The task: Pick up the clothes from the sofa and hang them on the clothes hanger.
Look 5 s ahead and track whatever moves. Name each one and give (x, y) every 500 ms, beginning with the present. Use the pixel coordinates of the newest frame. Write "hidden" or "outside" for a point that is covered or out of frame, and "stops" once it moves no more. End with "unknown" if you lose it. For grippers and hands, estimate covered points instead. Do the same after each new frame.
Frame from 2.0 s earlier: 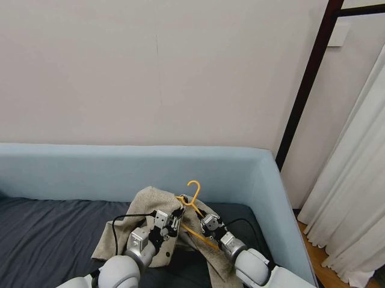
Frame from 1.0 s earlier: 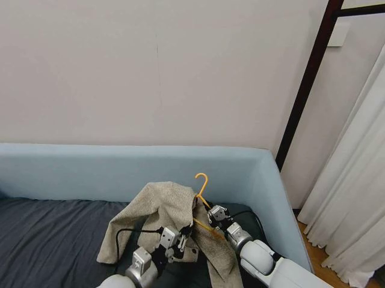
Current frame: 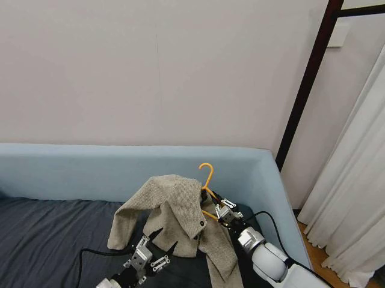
yellow clothes hanger: (200, 196) (197, 197) (188, 197) (191, 196) (190, 196) (189, 198) (186, 199) (179, 196) (174, 185) stops
robot's left gripper: (164, 239) (148, 196) (148, 187) (162, 181) (169, 187) (168, 196) (167, 198) (159, 198) (154, 185) (152, 189) (154, 188)
robot's right gripper: (215, 197) (209, 197) (201, 196) (204, 195) (205, 195) (203, 196) (202, 198) (207, 202) (213, 231) (192, 243) (195, 234)

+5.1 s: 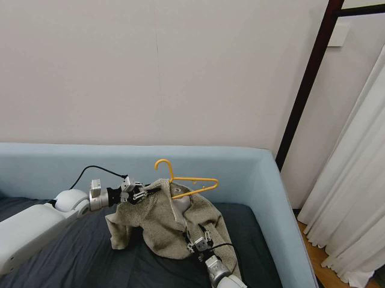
beige tweed jacket: (176, 228) (176, 229) (174, 229) (172, 229) (175, 227) (179, 224) (185, 218) (192, 210) (195, 196) (193, 189) (187, 189)
yellow clothes hanger: (174, 185) (173, 187) (170, 188) (166, 193) (160, 201) (169, 197) (186, 185) (201, 173) (202, 156) (199, 147) (195, 146)
robot's left gripper: (154, 189) (152, 190) (149, 190) (145, 194) (139, 203) (147, 195) (172, 195) (186, 176) (184, 154) (177, 148) (174, 148)
robot's right gripper: (195, 232) (197, 236) (201, 232) (219, 210) (230, 190) (226, 183) (224, 180) (218, 186) (211, 194) (204, 194) (205, 199)

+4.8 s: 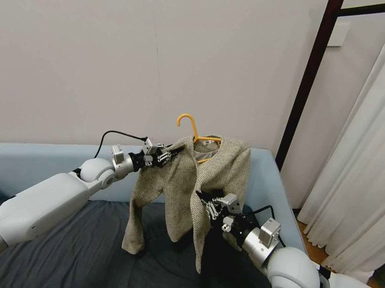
beige tweed jacket: (189, 191) (184, 187) (183, 187) (179, 194) (176, 199) (177, 200) (183, 200) (189, 197) (188, 193) (185, 193) (184, 196)
yellow clothes hanger: (197, 146) (190, 146) (191, 149) (188, 156) (184, 160) (184, 161) (191, 162) (196, 161) (196, 159) (194, 158) (190, 159)
robot's left gripper: (176, 148) (169, 148) (169, 153) (167, 158) (161, 163) (163, 164) (168, 165) (178, 164) (175, 161) (171, 159) (166, 161)
robot's right gripper: (203, 196) (214, 194) (231, 175) (228, 171) (222, 170) (223, 170) (213, 167) (198, 181) (208, 180) (216, 184) (232, 175)

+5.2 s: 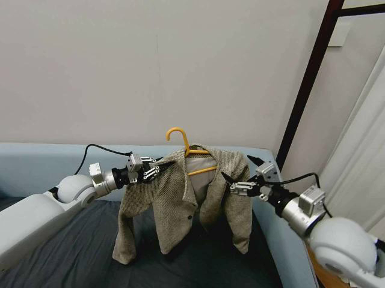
beige tweed jacket: (183, 197) (190, 205) (197, 213) (201, 214) (205, 213) (209, 212) (214, 210) (220, 209) (225, 208) (228, 210) (224, 212)
yellow clothes hanger: (189, 159) (197, 168) (204, 177) (207, 178) (208, 178) (210, 177) (215, 172) (220, 167) (224, 163) (224, 166) (225, 167)
robot's left gripper: (168, 162) (180, 166) (181, 175) (180, 179) (182, 178) (173, 159) (162, 162) (184, 190) (197, 190) (193, 179) (184, 158)
robot's right gripper: (242, 166) (259, 171) (242, 177) (227, 188) (227, 190) (236, 182) (248, 174) (246, 172) (243, 177) (243, 180) (244, 181)

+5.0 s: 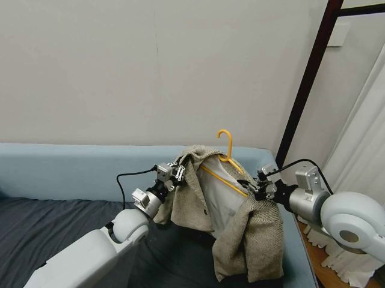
beige tweed jacket: (224, 212) (225, 209) (234, 205) (242, 203) (276, 199) (316, 186) (339, 176) (351, 165) (339, 138) (333, 122) (335, 125)
yellow clothes hanger: (225, 167) (223, 166) (229, 159) (238, 156) (276, 141) (319, 119) (355, 105) (369, 98) (365, 75) (358, 52) (358, 43)
robot's left gripper: (184, 158) (177, 143) (199, 179) (180, 190) (155, 217) (132, 255) (128, 259) (140, 259) stops
robot's right gripper: (244, 181) (242, 180) (247, 171) (256, 170) (295, 155) (338, 131) (379, 122) (379, 112) (371, 89) (370, 62) (369, 45)

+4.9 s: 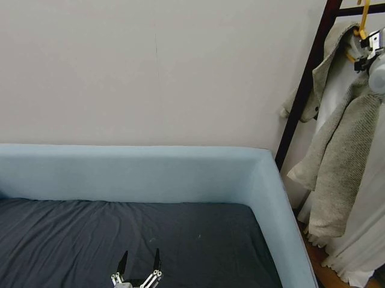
beige tweed jacket: (337, 127) (329, 115) (322, 119) (315, 123) (311, 123) (312, 120) (313, 116) (323, 108) (330, 101) stops
yellow clothes hanger: (357, 44) (359, 37) (354, 39) (350, 41) (347, 42) (346, 44) (345, 45) (344, 47) (342, 48) stops
robot's left gripper: (140, 258) (142, 260) (139, 258) (138, 258) (133, 256) (136, 259) (136, 260) (137, 261) (133, 265) (129, 269) (121, 273)
robot's right gripper: (370, 50) (369, 46) (363, 45) (353, 46) (351, 54) (350, 57) (338, 45) (344, 66) (333, 135) (339, 197) (336, 239)

